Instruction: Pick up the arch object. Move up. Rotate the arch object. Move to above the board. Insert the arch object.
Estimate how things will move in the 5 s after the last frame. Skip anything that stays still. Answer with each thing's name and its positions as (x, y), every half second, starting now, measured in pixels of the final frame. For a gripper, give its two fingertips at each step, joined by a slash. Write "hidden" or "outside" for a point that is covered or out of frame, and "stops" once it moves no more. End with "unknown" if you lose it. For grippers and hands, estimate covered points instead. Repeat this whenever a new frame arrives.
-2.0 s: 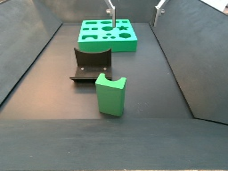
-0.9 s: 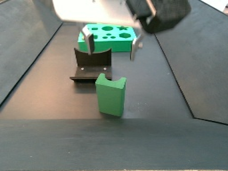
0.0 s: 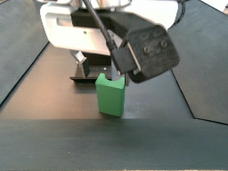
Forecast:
green arch block: (110, 96) (110, 96) (107, 95) (105, 92) (104, 85) (108, 66) (134, 27) (148, 4) stops
gripper: (89, 76)/(124, 83) (91, 86)/(124, 93) (99, 88)/(114, 91) (98, 85)/(112, 88) (97, 80)/(112, 83) (102, 58)/(117, 61) (126, 22)/(142, 24) outside outside outside outside

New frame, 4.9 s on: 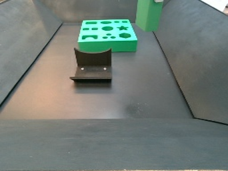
green arch block: (149, 5) (149, 5) (148, 5) (149, 4) (149, 4) (149, 3) (150, 3) (147, 25) (144, 44) (143, 49) (142, 54)
gripper: outside outside outside outside outside outside outside (153, 22)/(139, 22) (149, 41)/(137, 41) (146, 53)/(135, 53) (151, 53)/(130, 53)

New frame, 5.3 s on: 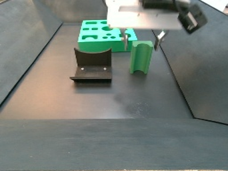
gripper: (154, 48)/(128, 48) (158, 33)/(130, 33) (155, 33)/(132, 38) (152, 31)/(135, 40) (148, 30)/(140, 41) (143, 29)/(145, 42) (139, 29)/(150, 42) (135, 30)/(154, 41) (132, 31)/(157, 40) (130, 33)/(158, 38) (130, 35)/(158, 36)

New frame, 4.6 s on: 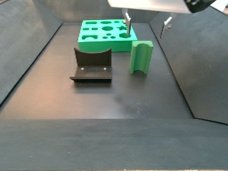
green arch block: (141, 57) (141, 57) (141, 57) (142, 57) (147, 43) (153, 27) (160, 7) hidden hidden hidden hidden
gripper: (130, 34)/(159, 37) (130, 35)/(158, 36) (130, 49)/(156, 49) (135, 58)/(147, 58) (140, 46)/(152, 47) (145, 28)/(159, 29) (152, 6)/(168, 7) outside outside outside outside

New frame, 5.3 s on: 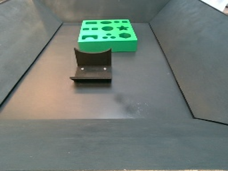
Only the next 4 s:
green arch block: hidden hidden (108, 0) (105, 0) (99, 2) (95, 10) (91, 18) (90, 23) (90, 27)
gripper: outside outside outside outside outside (89, 12)/(99, 13) (85, 18)/(95, 19) (84, 22)/(94, 23) (85, 27)/(94, 28)

